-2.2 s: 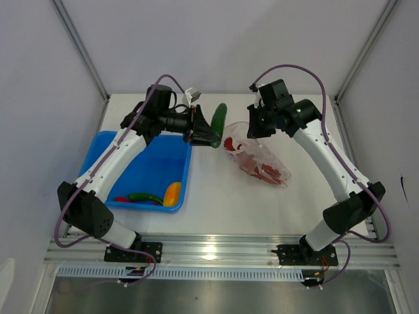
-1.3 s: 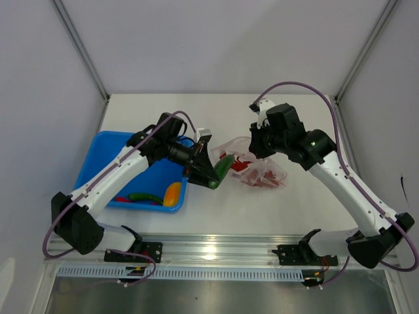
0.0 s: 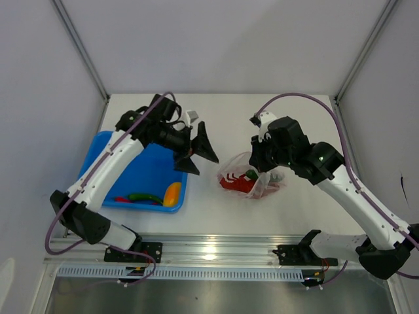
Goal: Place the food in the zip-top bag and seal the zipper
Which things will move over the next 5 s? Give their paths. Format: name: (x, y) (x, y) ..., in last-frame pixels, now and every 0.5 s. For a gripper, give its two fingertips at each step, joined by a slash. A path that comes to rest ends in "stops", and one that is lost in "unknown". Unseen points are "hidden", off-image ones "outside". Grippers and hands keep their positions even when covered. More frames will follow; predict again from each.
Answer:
clear zip-top bag: (250, 176) (251, 173) (258, 168) (261, 164) (262, 166) (263, 167) (262, 165) (258, 163) (249, 163) (238, 165) (234, 165)
green cucumber: (263, 175) (270, 173) (277, 170) (282, 168) (284, 167) (285, 167) (284, 167) (277, 168) (267, 170) (255, 173) (247, 174)
yellow-orange mango: (172, 194) (172, 194) (172, 194) (172, 194) (173, 195) (172, 195) (172, 159) (198, 149) (221, 141) (224, 136) (230, 140)
red toy lobster: (247, 184) (249, 180) (256, 175) (259, 172) (260, 174) (261, 174) (260, 172) (256, 171) (246, 171) (234, 173) (229, 175)
robot's left gripper: (200, 173)/(218, 162) (159, 176)/(181, 169) (152, 164)/(169, 166) (164, 181)/(181, 181) (166, 196)/(183, 196) (168, 198)/(182, 197) (164, 163)/(179, 162) (203, 142)/(213, 142) (220, 148)/(229, 148) (225, 130)/(234, 133) (227, 136)/(236, 143)
robot's right gripper: (250, 161)/(250, 161) (248, 161)/(248, 161) (255, 153)/(255, 153) (256, 150)/(256, 150) (256, 153)/(256, 153) (257, 154)/(257, 154) (256, 152)/(256, 152) (251, 149)/(251, 149) (244, 146)/(244, 146) (236, 149)/(236, 149) (237, 142)/(237, 142)

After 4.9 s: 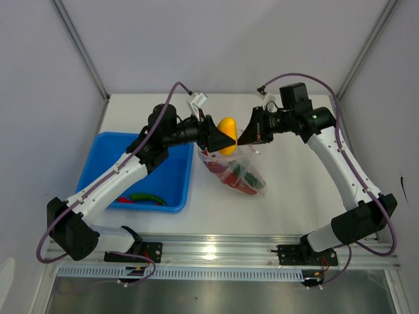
clear zip-top bag: (233, 166) (238, 158) (240, 162) (247, 169) (254, 165) (260, 160) (265, 156) (271, 154) (273, 153) (273, 151) (270, 149)
green cucumber: (247, 175) (249, 164) (254, 169) (267, 169) (277, 162) (284, 159) (289, 157) (295, 157) (297, 158) (297, 157) (294, 156)
yellow-orange mango: (227, 136) (251, 170) (259, 177) (271, 175) (278, 170) (283, 168) (287, 166) (292, 166) (293, 167) (293, 166) (290, 164)
green chili pepper: (148, 198) (148, 198) (148, 198) (148, 198) (148, 198) (148, 197) (147, 197) (140, 194) (139, 189) (143, 181) (145, 169)
red toy lobster: (228, 175) (232, 169) (236, 170) (241, 175) (248, 172) (254, 168) (259, 163) (264, 161) (266, 160) (266, 159) (264, 155)
robot's left gripper: (228, 136)/(235, 141) (214, 130)/(228, 140) (170, 134)/(187, 128) (146, 186)/(164, 173) (143, 197)/(161, 184) (143, 202)/(158, 189) (142, 201)/(152, 191) (128, 196)/(134, 188) (128, 186)/(132, 181) (132, 178)/(136, 173) (133, 161)/(137, 156)
robot's right gripper: (237, 143)/(237, 143) (241, 139)/(241, 139) (246, 145)/(246, 145) (239, 158)/(239, 158) (243, 155)/(243, 155) (254, 141)/(254, 141) (255, 141)/(255, 141) (263, 139)/(263, 139) (265, 138)/(265, 138) (264, 136)/(264, 136) (263, 131)/(263, 131)

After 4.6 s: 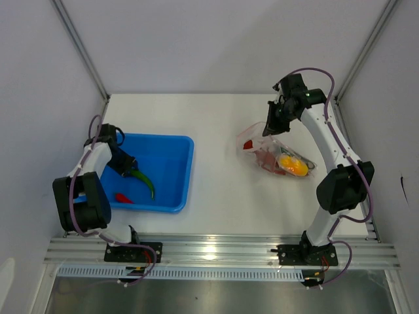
clear zip-top bag: (273, 151) (270, 149) (256, 150) (231, 155) (224, 159) (225, 159) (225, 157) (236, 156) (249, 155) stops
green cucumber: (297, 157) (293, 156) (279, 156) (249, 162) (237, 168) (238, 169) (239, 168) (254, 165) (269, 160) stops
yellow-orange mango: (293, 166) (290, 164) (275, 164) (252, 170) (244, 177) (244, 178) (244, 178) (258, 171) (272, 166) stops
green chili pepper: (144, 180) (146, 167) (163, 144) (189, 117) (207, 118) (218, 142) (227, 168) (237, 165) (248, 164) stops
red toy lobster: (266, 158) (263, 155) (249, 155) (226, 163) (218, 170) (219, 171) (220, 169) (231, 164) (244, 162) stops
robot's left gripper: (133, 175)/(137, 170) (133, 159)/(137, 154) (147, 134)/(151, 129) (184, 102)/(187, 100) (204, 99)/(206, 98) (213, 115)/(216, 114) (216, 125)/(219, 123) (178, 128)/(184, 123) (152, 173)/(160, 164) (155, 192)/(163, 182) (151, 196)/(160, 185)
robot's right gripper: (264, 135)/(264, 135) (262, 130)/(262, 130) (248, 132)/(248, 132) (231, 139)/(231, 139) (228, 146)/(228, 146) (232, 140)/(232, 140) (233, 140)/(233, 140) (241, 140)/(241, 140) (248, 141)/(248, 141) (246, 145)/(246, 145) (244, 146)/(244, 146)

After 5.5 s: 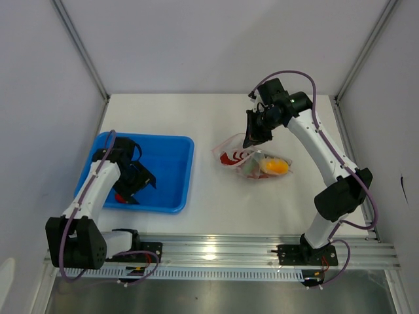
red chili pepper: (132, 201) (132, 201) (132, 201) (132, 201) (132, 201) (132, 201) (132, 201) (132, 200) (132, 198) (134, 185) (135, 158)
robot's left gripper: (139, 203)/(154, 189) (133, 203)/(149, 190) (135, 200)/(149, 189) (137, 199)/(150, 189) (138, 197)/(149, 190) (138, 198)/(149, 190) (137, 199)/(150, 190) (134, 200)/(149, 189) (141, 209)/(154, 199) (146, 205)/(148, 203) (148, 171)/(148, 171)
robot's right gripper: (244, 146)/(244, 146) (245, 146)/(245, 146) (246, 145)/(246, 145) (247, 143)/(247, 143) (248, 143)/(248, 143) (248, 143)/(248, 143) (248, 143)/(248, 143) (250, 143)/(250, 143) (251, 146)/(251, 146) stops

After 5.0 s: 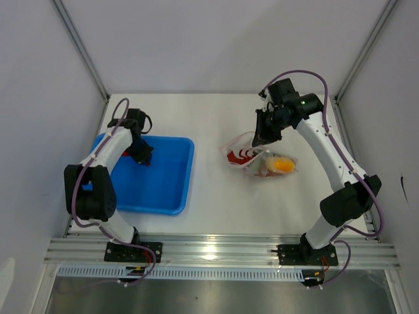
clear zip-top bag: (257, 156) (256, 156) (255, 154) (254, 158) (247, 166) (246, 173) (248, 178) (241, 191) (233, 207) (239, 210) (240, 208)
green cucumber: (278, 158) (277, 158) (275, 159) (271, 164) (263, 173) (254, 183) (260, 185) (253, 198) (241, 210) (248, 209) (248, 206)
yellow-orange mango: (280, 164) (280, 164) (276, 167) (272, 171) (266, 178) (257, 190) (266, 194) (261, 205) (251, 218) (260, 217) (260, 214)
green chili pepper: (256, 164) (256, 164) (253, 162) (249, 165) (247, 174) (242, 183) (245, 190) (240, 203) (233, 216) (240, 218) (242, 216)
red chili pepper: (136, 156) (143, 153) (186, 133) (220, 150) (230, 172) (237, 176) (239, 174) (231, 187) (226, 204) (231, 205) (232, 203)
red toy lobster: (252, 164) (252, 163) (249, 161) (246, 164) (242, 173) (238, 184) (241, 188) (235, 201) (226, 217) (231, 219) (233, 218)
robot's left gripper: (148, 165)/(148, 165) (155, 163)/(155, 163) (197, 149)/(197, 149) (220, 171)/(220, 171) (225, 186)/(225, 186) (231, 188)/(241, 179) (207, 160)/(223, 161) (191, 154)/(204, 173) (198, 188)/(201, 212) (205, 202)/(204, 228) (214, 207)/(212, 229)
robot's right gripper: (253, 145)/(253, 145) (253, 145)/(253, 145) (251, 140)/(251, 140) (245, 145)/(245, 145) (246, 151)/(246, 151) (250, 154)/(250, 154) (254, 159)/(254, 159) (244, 174)/(244, 174) (243, 191)/(243, 191) stops

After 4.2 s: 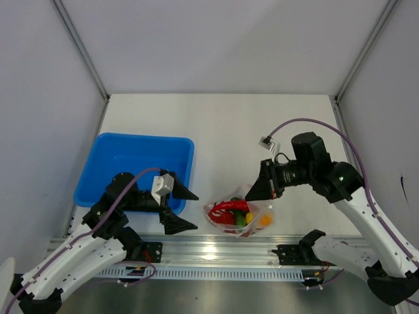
clear zip-top bag: (238, 212) (239, 210) (240, 207) (241, 205) (239, 205) (232, 202) (227, 202) (226, 204) stops
green cucumber: (248, 211) (248, 208) (248, 206) (246, 205) (239, 213) (233, 214) (230, 214) (230, 217) (230, 218) (229, 219) (231, 214)
yellow-orange mango: (259, 218) (260, 215) (261, 212) (259, 211) (248, 217) (241, 217) (239, 217) (237, 218) (237, 219) (236, 219) (241, 215)
green chili pepper: (240, 219) (241, 217) (242, 215) (242, 215) (239, 220) (234, 219) (231, 217) (230, 220) (230, 221) (229, 223) (228, 217)
red chili pepper: (230, 206) (231, 204) (233, 203) (234, 202) (229, 207) (225, 207) (223, 207) (223, 208) (223, 209) (223, 211) (222, 207)
red toy lobster: (230, 220) (232, 219) (233, 218) (234, 217) (227, 217) (221, 216) (217, 218) (216, 221) (216, 223) (215, 225) (217, 220)
robot's left gripper: (200, 200)/(198, 226) (208, 203)/(206, 230) (216, 212)/(215, 218) (213, 213)/(213, 213) (221, 203)/(221, 203) (220, 196)/(220, 196) (214, 202)/(214, 202) (213, 207)/(213, 207) (211, 211)/(211, 211) (209, 211)/(209, 211) (207, 208)/(207, 208)
robot's right gripper: (245, 198)/(245, 198) (242, 193)/(242, 193) (243, 192)/(243, 192) (246, 180)/(249, 180) (259, 179)/(269, 178) (268, 186)/(277, 184) (262, 192)/(273, 186) (257, 189)/(266, 182) (256, 202)/(260, 190) (256, 200)/(259, 192) (255, 194)/(255, 194)

